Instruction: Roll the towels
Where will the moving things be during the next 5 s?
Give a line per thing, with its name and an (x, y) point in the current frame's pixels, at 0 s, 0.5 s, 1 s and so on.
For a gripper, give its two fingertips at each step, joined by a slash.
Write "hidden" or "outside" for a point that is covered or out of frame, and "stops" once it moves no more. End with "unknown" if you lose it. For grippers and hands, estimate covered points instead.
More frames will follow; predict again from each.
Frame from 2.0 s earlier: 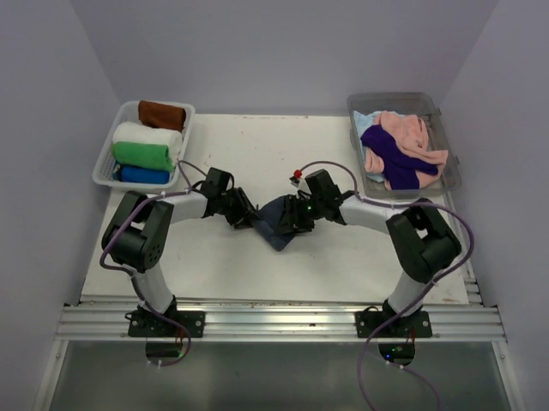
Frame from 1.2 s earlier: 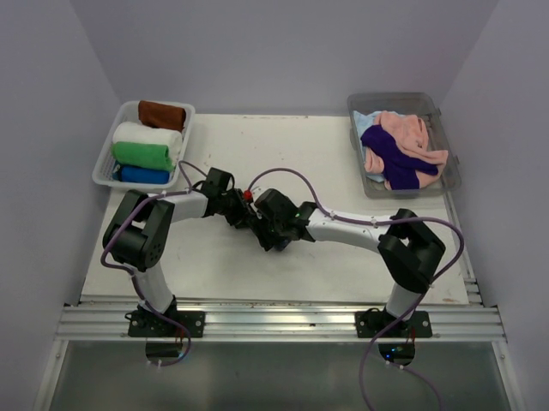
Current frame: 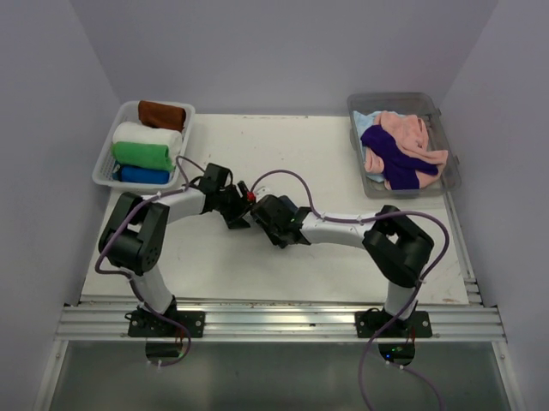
dark navy towel: (280, 220) (279, 220) (281, 224) (285, 224) (284, 225) (282, 225) (281, 228) (279, 232) stops
robot's left gripper: (250, 224)/(263, 213) (237, 226)/(250, 216) (255, 223)/(264, 217) (259, 223)/(268, 218) (260, 224)/(268, 218) (259, 224)/(269, 218) (252, 229)/(268, 220) (254, 230)/(266, 222) (260, 228)/(265, 225) stops
robot's right gripper: (275, 234)/(276, 233) (272, 232)/(272, 232) (273, 237)/(273, 237) (277, 232)/(288, 230) (263, 239)/(275, 229) (273, 237)/(277, 233) (271, 235)/(272, 234) (272, 238)/(273, 238) (275, 238)/(283, 239) (261, 240)/(275, 229) (269, 246)/(277, 238)

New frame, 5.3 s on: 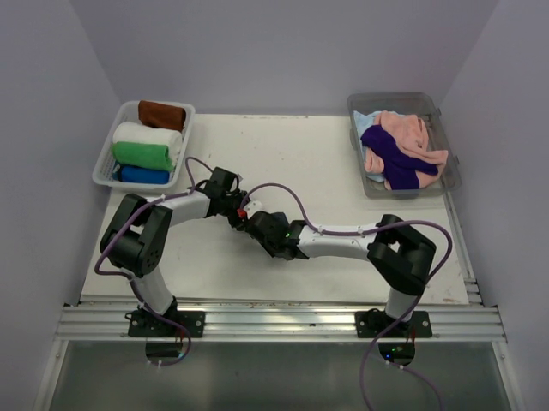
dark navy towel: (278, 234) (274, 235) (268, 238) (265, 238) (265, 238) (267, 238) (267, 238) (267, 240) (268, 240) (270, 237) (273, 232)
robot's right gripper: (273, 242)/(276, 240) (270, 240)/(271, 239) (262, 240)/(263, 240) (269, 236)/(277, 234) (273, 246)/(279, 245) (280, 240)/(280, 240) (282, 237)/(285, 236) (254, 236)/(265, 229) (258, 250)/(267, 241) (268, 242)/(269, 242) (275, 237)/(275, 237)

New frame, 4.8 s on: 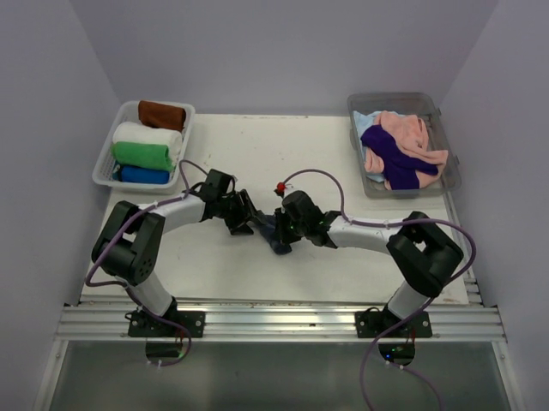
dark navy towel: (274, 232) (271, 233) (271, 232) (271, 232) (267, 221) (261, 203) (170, 124) (151, 115) (155, 117) stops
robot's left gripper: (253, 231)/(264, 223) (252, 235)/(268, 222) (258, 237)/(272, 225) (265, 238)/(277, 227) (271, 231)/(275, 227) (263, 209)/(266, 206) (171, 126)/(174, 121) (153, 116)/(154, 111) (161, 122)/(161, 113) (158, 127)/(161, 106) (149, 130)/(158, 107)
robot's right gripper: (275, 236)/(276, 236) (272, 238)/(273, 238) (272, 238)/(273, 238) (272, 236)/(273, 237) (270, 233)/(281, 237) (302, 208)/(319, 210) (307, 216)/(325, 217) (302, 223)/(320, 224) (298, 220)/(316, 221) (299, 218)/(316, 220) (302, 205)/(323, 207)

